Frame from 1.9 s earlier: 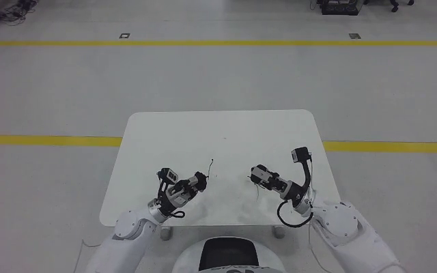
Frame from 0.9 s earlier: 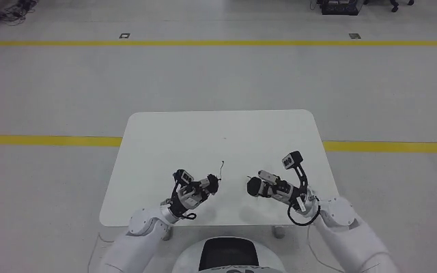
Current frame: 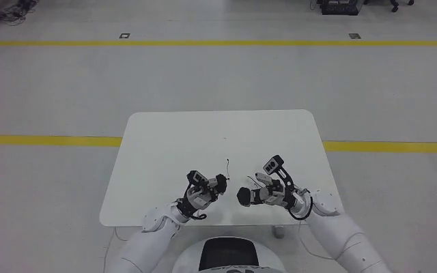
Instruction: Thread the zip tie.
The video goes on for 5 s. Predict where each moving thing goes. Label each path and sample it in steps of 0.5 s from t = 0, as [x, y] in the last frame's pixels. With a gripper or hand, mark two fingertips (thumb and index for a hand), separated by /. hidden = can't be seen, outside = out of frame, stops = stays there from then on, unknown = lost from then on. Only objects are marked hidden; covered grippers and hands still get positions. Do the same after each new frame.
hand on the right: [256, 175]/[241, 193] [259, 169]/[240, 189] [260, 167]/[239, 187] [252, 170]/[238, 184] [241, 174]/[238, 181] [237, 178]/[238, 181] stops
robot's right gripper: [258, 175]/[237, 198] [263, 167]/[237, 191] [261, 165]/[235, 190] [256, 167]/[233, 189] [242, 174]/[234, 183] [237, 178]/[235, 181] stops

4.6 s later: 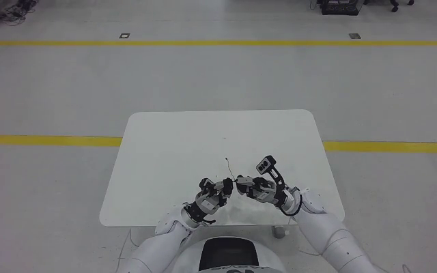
black zip tie: [230, 170] [230, 175] [233, 176] [236, 177] [237, 179] stops

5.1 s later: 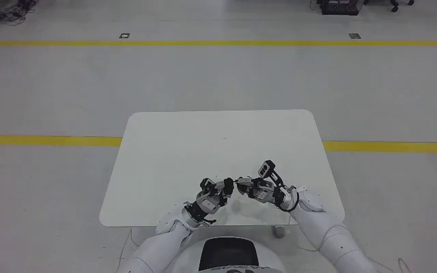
black zip tie: [238, 182] [238, 182] [238, 183] [238, 183] [237, 185] [237, 187] [237, 189] [238, 192] [233, 188] [228, 184] [225, 182]
hand on the left: [227, 183]/[232, 181] [227, 183]/[232, 181] [227, 183]/[232, 181] [227, 183]/[232, 181] [227, 183]/[232, 181] [227, 183]/[232, 181] [227, 183]/[232, 181] [227, 183]/[232, 181] [221, 179]/[226, 177] [215, 176]/[221, 173] [211, 173]/[217, 171]
hand on the right: [236, 181]/[239, 184] [235, 181]/[239, 184] [235, 181]/[238, 184] [235, 182]/[238, 184] [235, 182]/[238, 186] [235, 182]/[238, 186] [237, 179]/[238, 185] [239, 175]/[238, 184] [251, 169]/[246, 181] [263, 163]/[254, 177] [270, 159]/[259, 175]
robot's left gripper: [233, 181]/[232, 181] [233, 181]/[232, 181] [233, 181]/[232, 181] [233, 181]/[232, 181] [233, 181]/[232, 181] [233, 181]/[232, 181] [233, 181]/[232, 181] [233, 181]/[232, 181] [226, 174]/[226, 173] [218, 171]/[218, 171] [218, 171]/[218, 171]
robot's right gripper: [236, 182]/[236, 182] [236, 182]/[235, 182] [235, 182]/[235, 183] [235, 183]/[235, 183] [234, 183]/[234, 184] [234, 184]/[234, 185] [233, 186]/[233, 186] [238, 176]/[235, 184] [260, 160]/[248, 180] [272, 159]/[256, 176] [272, 159]/[256, 176]

